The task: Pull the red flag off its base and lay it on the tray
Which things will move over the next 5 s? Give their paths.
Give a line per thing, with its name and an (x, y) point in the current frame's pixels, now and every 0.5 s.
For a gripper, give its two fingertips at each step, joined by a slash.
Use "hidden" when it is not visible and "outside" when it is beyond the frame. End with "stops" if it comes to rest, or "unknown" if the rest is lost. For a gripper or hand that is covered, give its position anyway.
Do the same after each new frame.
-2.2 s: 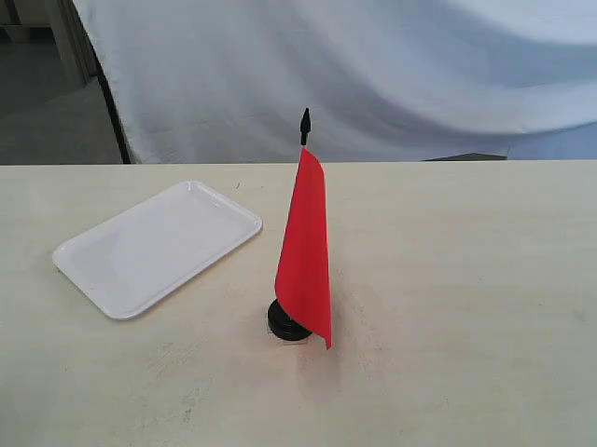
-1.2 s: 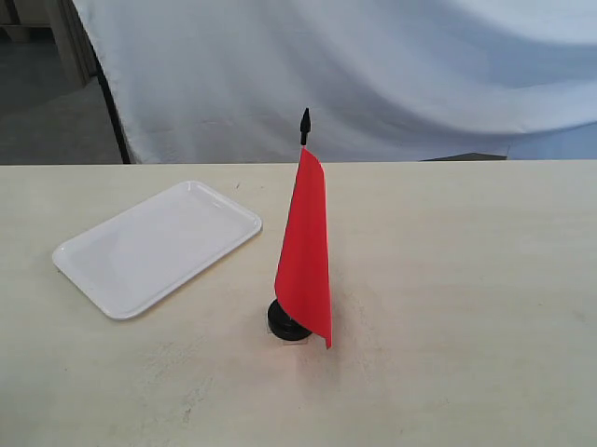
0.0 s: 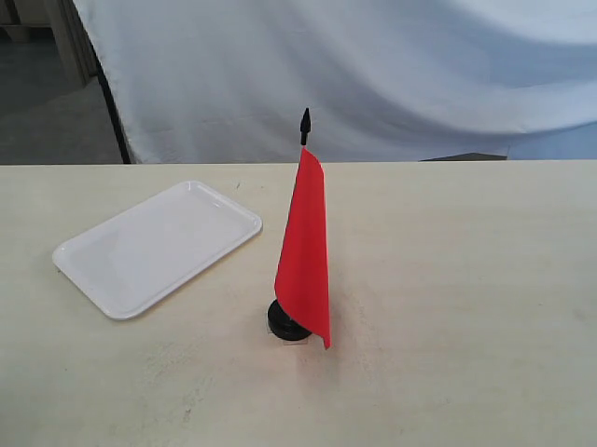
red flag on black pole: (304, 242) (304, 242) (297, 238) (286, 230) (281, 223) (280, 207) (281, 182) (243, 161) (184, 146) (146, 179) (136, 208)
robot's right gripper: outside (413, 251)/(470, 227) (302, 304)/(353, 265) (270, 295)/(317, 260) (265, 295)/(310, 262) (286, 279)/(290, 276) (286, 249)/(290, 247) (286, 203)/(290, 201) (237, 185)/(240, 182) (195, 196)/(196, 191) (211, 195)/(212, 191)

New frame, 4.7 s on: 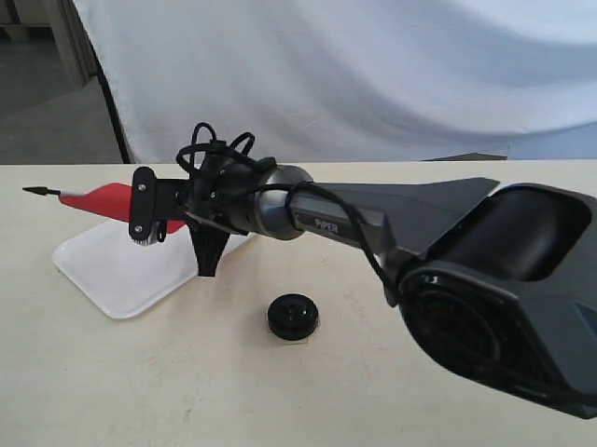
red flag on black pole: (136, 206) (135, 209) (134, 212) (134, 219) (140, 223) (154, 250) stops
robot's right gripper: (211, 215)/(211, 211) (184, 182)/(185, 178) (208, 215)/(209, 211) (201, 216)/(201, 212) (207, 220)/(207, 215) (210, 242)/(211, 206) (220, 228)/(224, 190) (249, 207)/(250, 205) (282, 210)/(282, 210) (407, 210)/(407, 210) (548, 245)/(549, 245)

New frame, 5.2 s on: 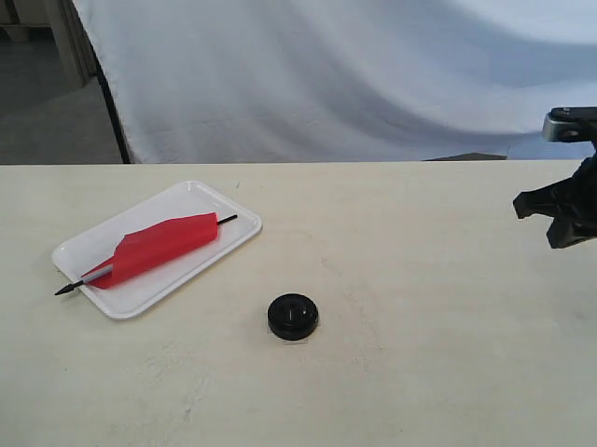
robot's right gripper: (560, 239)/(560, 239) outside outside outside outside outside outside stops

